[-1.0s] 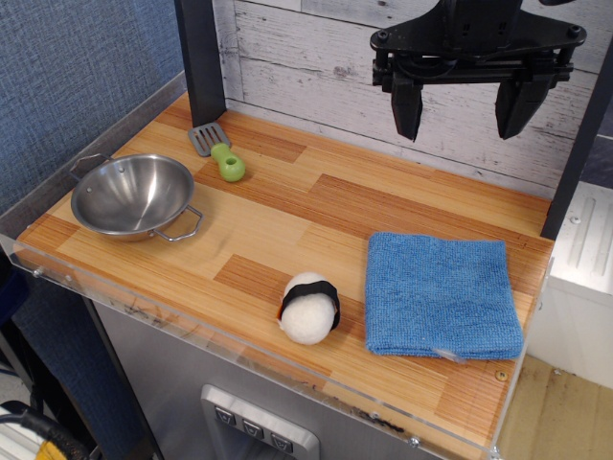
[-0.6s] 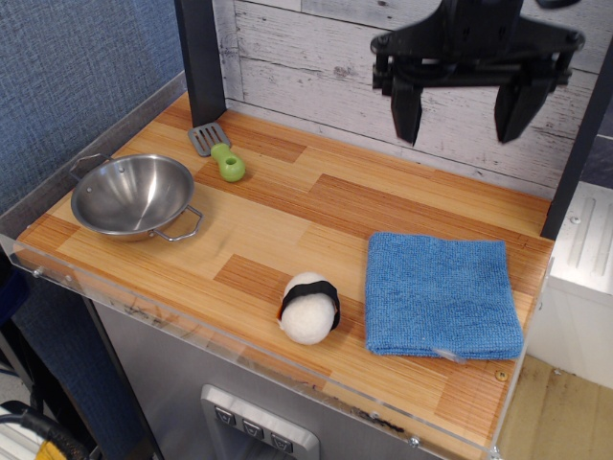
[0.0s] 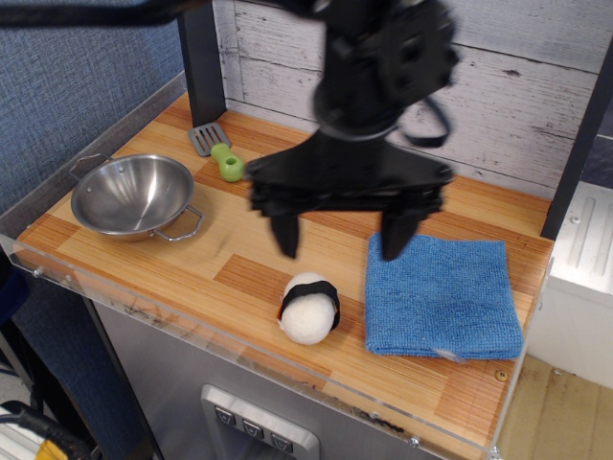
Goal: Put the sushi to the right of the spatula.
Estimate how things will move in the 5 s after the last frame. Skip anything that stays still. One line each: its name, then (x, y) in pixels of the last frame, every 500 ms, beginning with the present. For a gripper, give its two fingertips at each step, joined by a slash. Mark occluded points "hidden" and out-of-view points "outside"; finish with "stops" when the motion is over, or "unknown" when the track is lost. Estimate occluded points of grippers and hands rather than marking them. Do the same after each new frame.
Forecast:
white sushi toy with black band: (309, 308) (309, 308) (309, 308) (295, 307) (285, 302) (281, 298) (267, 248) (310, 142) (323, 118) (316, 143) (316, 163)
black robot gripper: (290, 258)/(389, 260) (275, 282)/(365, 282) (260, 307)/(341, 305) (257, 330)/(331, 330) (258, 323)/(308, 325) (252, 318)/(306, 321) (235, 264)/(296, 265) (279, 161)/(338, 158) (294, 135)/(345, 135) (290, 161)/(335, 160) (292, 179)/(333, 179)

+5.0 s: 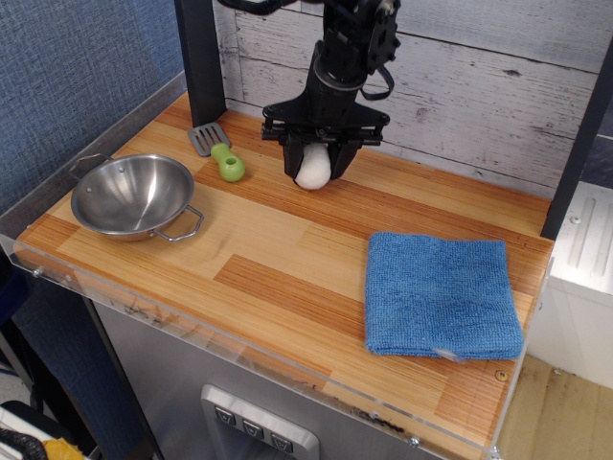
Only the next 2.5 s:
white sushi toy with black band: (316, 163) (312, 165) (309, 166) (301, 167) stops
black robot gripper: (292, 179)/(333, 179) (283, 185)/(333, 184) (278, 189)/(333, 187) (268, 175)/(332, 173) (260, 98)/(334, 92) (258, 86)/(335, 80)

